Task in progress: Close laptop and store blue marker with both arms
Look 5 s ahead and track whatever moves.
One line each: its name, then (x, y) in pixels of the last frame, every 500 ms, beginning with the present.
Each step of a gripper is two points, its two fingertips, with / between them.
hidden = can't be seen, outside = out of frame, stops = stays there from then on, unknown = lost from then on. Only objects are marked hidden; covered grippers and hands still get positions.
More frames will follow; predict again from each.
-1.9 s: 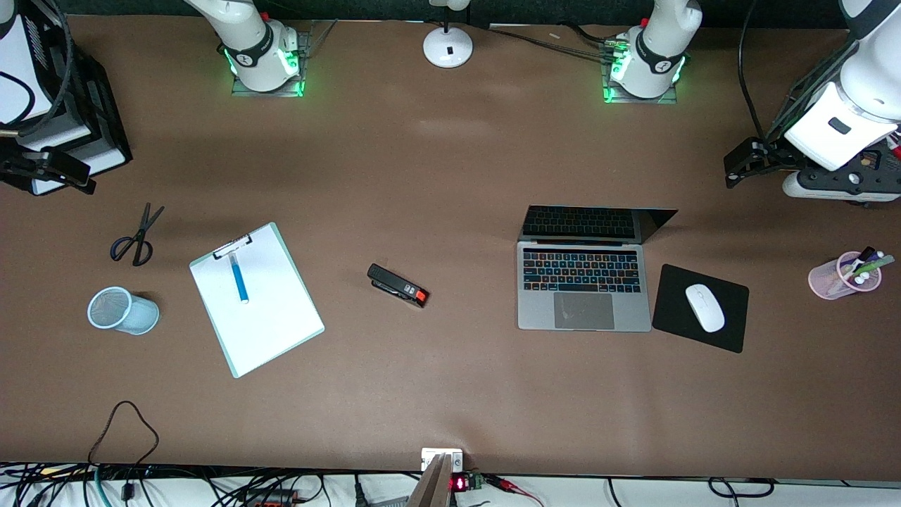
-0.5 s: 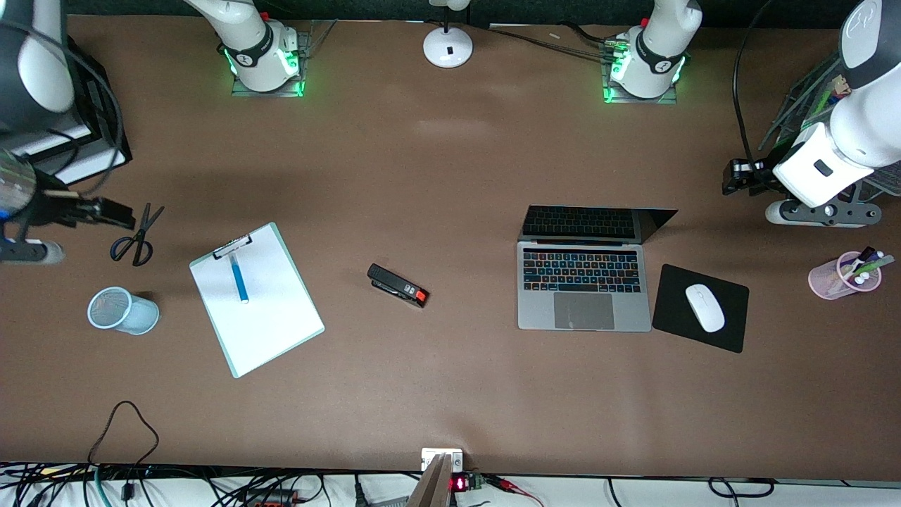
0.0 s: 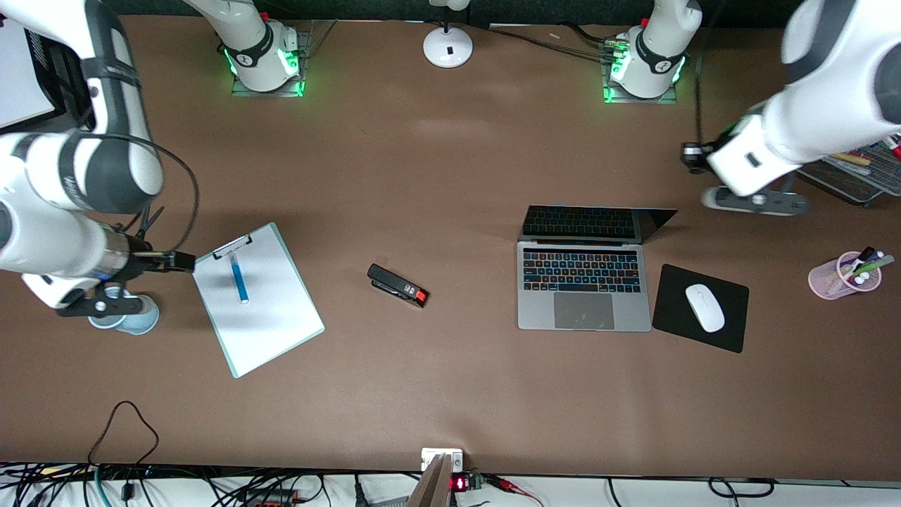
silver laptop: (587, 268) (587, 268) (587, 268) (586, 270) (585, 275) (585, 280) stops
robot's left gripper: (694, 168)/(697, 169) (636, 179)/(638, 179) (610, 191)/(611, 191) (605, 212)/(606, 212) (613, 243)/(613, 243) (608, 280)/(609, 280) (606, 296)/(606, 296) (598, 306)/(598, 306) (589, 311)/(590, 311) (590, 311)/(590, 311) (599, 305)/(601, 305)
robot's right gripper: (141, 269)/(188, 268) (185, 289)/(228, 283) (209, 302)/(248, 293) (216, 300)/(252, 290) (221, 299)/(252, 289) (221, 300)/(246, 291) (226, 299)/(247, 292) (229, 298)/(247, 293) (233, 297)/(246, 293) stops

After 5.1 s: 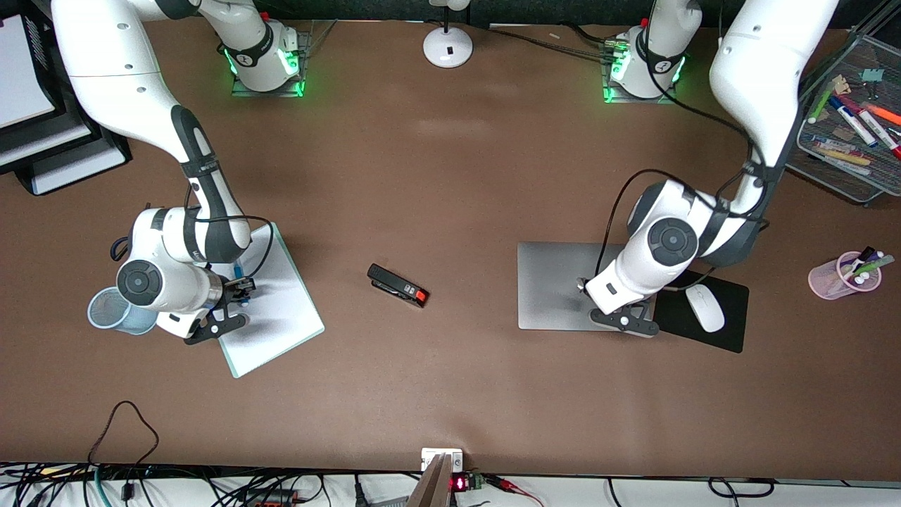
blue marker: (239, 277) (224, 290) (183, 292) (125, 296) (93, 291) (84, 277) (80, 265) (96, 263) (103, 262) (93, 263) (82, 265)
robot's left gripper: (602, 302)/(605, 302) (603, 286)/(627, 292) (610, 250)/(655, 260) (627, 199)/(677, 207) (705, 169)/(758, 176) (741, 175)/(796, 179) (749, 166)/(806, 169) (730, 162)/(788, 167) stops
robot's right gripper: (240, 299)/(246, 296) (225, 316)/(232, 313) (183, 304)/(191, 300) (124, 305)/(132, 300) (69, 298)/(77, 291) (63, 278)/(68, 270) (80, 265)/(83, 257) (99, 263)/(101, 254) (99, 260)/(102, 252) (91, 263)/(93, 256) (81, 260)/(83, 252)

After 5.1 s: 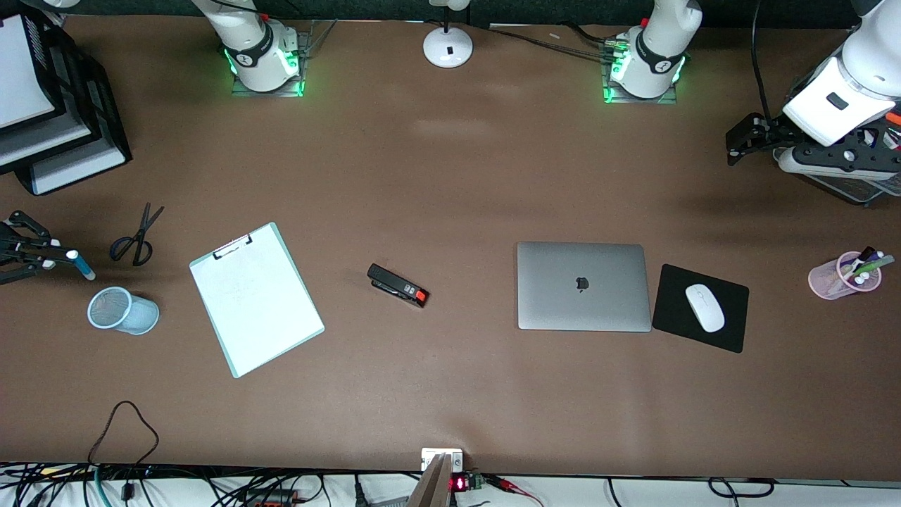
blue marker: (80, 265) (86, 273) (93, 280) (106, 285) (106, 291) (108, 296) (112, 302) (117, 308) stops
robot's right gripper: (79, 262)/(82, 254) (87, 271)/(89, 263) (88, 277)/(90, 269) (104, 281)/(106, 274) (103, 286)/(106, 279) (102, 291)/(105, 284) (112, 296)/(114, 289) (117, 295)/(120, 289) (100, 308)/(112, 279) (47, 305)/(67, 263) (9, 283)/(30, 233)

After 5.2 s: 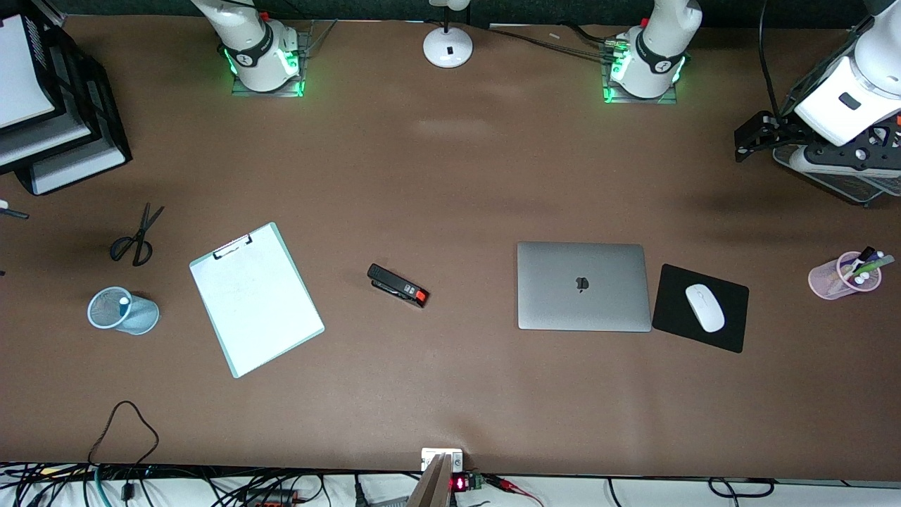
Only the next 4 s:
robot's right gripper: (9, 272)/(31, 221) (39, 257)/(69, 210) (86, 250)/(123, 218) (116, 231)/(158, 224) (57, 206)/(108, 213) (30, 194)/(87, 201) (29, 188)/(84, 195) (24, 172)/(80, 177) unknown

